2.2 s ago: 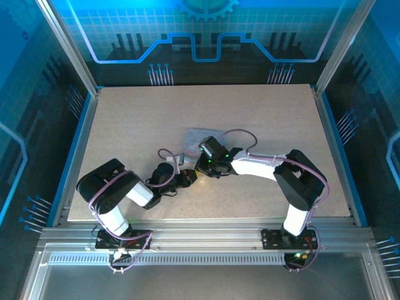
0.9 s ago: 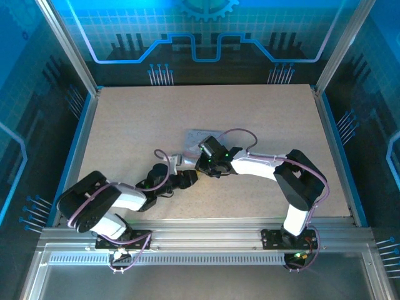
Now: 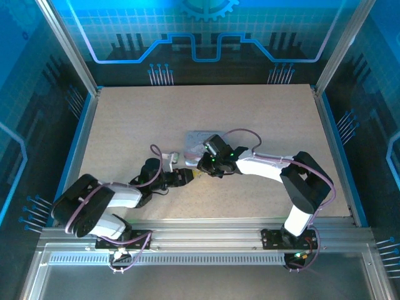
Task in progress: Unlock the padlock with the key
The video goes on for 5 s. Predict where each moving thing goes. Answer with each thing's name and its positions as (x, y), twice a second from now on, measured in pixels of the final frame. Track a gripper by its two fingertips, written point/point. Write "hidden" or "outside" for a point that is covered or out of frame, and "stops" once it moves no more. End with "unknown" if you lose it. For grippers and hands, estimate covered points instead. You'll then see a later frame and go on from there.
robot's left gripper: (192, 174)/(196, 173) (194, 173)/(197, 172) (197, 176)/(199, 175) (197, 175)/(198, 174) (198, 174)/(199, 174) (199, 174)/(199, 174) (199, 174)/(199, 174) (198, 171)/(198, 171) (198, 172)/(198, 172) (199, 173)/(199, 173) (200, 176)/(200, 176)

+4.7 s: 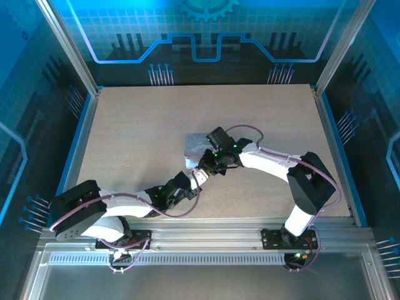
small keys on a ring: (206, 172) (207, 173) (206, 174) (207, 174) (205, 177) (198, 178) stops
robot's left gripper: (200, 175)/(200, 175) (200, 175)/(200, 175) (199, 177)/(199, 177) (201, 174)/(201, 174) (199, 178)/(199, 178) (196, 182)/(196, 182) (195, 181)/(195, 181) (196, 182)/(196, 182) (195, 181)/(195, 181) (188, 179)/(194, 178) (194, 178)/(197, 178)
robot's right gripper: (201, 168)/(204, 170) (202, 169)/(204, 171) (199, 163)/(209, 170) (207, 168)/(216, 175) (206, 172)/(213, 179) (201, 172)/(207, 178) (200, 172)/(208, 176) (196, 174)/(202, 178) (197, 175)/(200, 176) stops

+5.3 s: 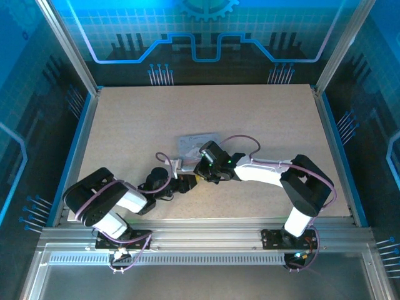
robot's right gripper: (197, 172)/(200, 174) (197, 172)/(200, 173) (196, 170)/(199, 172) (199, 171)/(201, 173) (199, 169)/(208, 175) (204, 170)/(213, 175) (201, 174)/(207, 177) (194, 170)/(203, 176) (193, 174)/(198, 176) stops

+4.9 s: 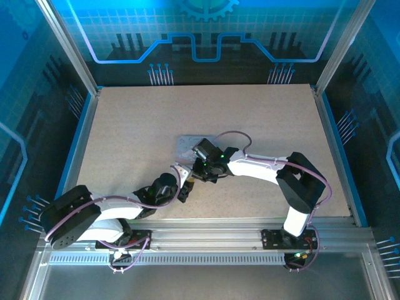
light blue tin box: (197, 152) (202, 148) (206, 144) (209, 143) stops
small keys on a ring: (194, 176) (206, 170) (219, 161) (221, 158) (221, 159) (221, 158) (221, 157) (222, 157) (223, 157) (227, 154) (230, 151)
small padlock: hidden (204, 162) (216, 154) (221, 152) stops
robot's left gripper: (192, 180)/(192, 181) (183, 174)/(191, 179) (181, 169)/(189, 173) (189, 161)/(197, 163) (194, 156)/(200, 157) (197, 161)/(200, 161) (202, 167)/(205, 168) (202, 168)/(205, 169) (201, 170)/(203, 171) (196, 164)/(199, 165) (188, 161)/(193, 162)
robot's right gripper: (196, 176)/(196, 176) (209, 172)/(209, 172) (222, 161)/(222, 161) (224, 161)/(224, 161) (224, 163)/(224, 163) (223, 159)/(223, 159) (224, 157)/(224, 157) (224, 157)/(224, 157) (226, 157)/(226, 157) (230, 154)/(230, 154) (234, 150)/(234, 150)

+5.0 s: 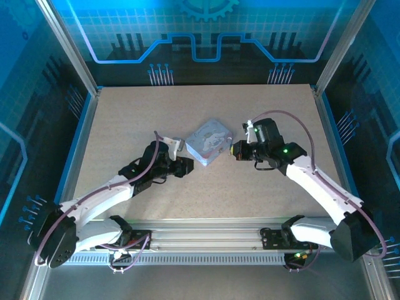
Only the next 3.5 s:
small keys on a ring: (230, 151) (248, 157) (267, 164) (266, 163) (264, 162) stops
robot's left gripper: (188, 161)/(193, 162) (187, 166)/(193, 167) (210, 175)/(216, 177) (213, 176)/(219, 178) (204, 165)/(213, 169) (143, 131)/(165, 134) (127, 146)/(150, 148) (129, 144)/(151, 145)
robot's right gripper: (234, 150)/(234, 150) (262, 160)/(262, 160) (268, 162)/(268, 162) (263, 157)/(269, 157) (264, 146)/(276, 147) (267, 139)/(290, 140) stops

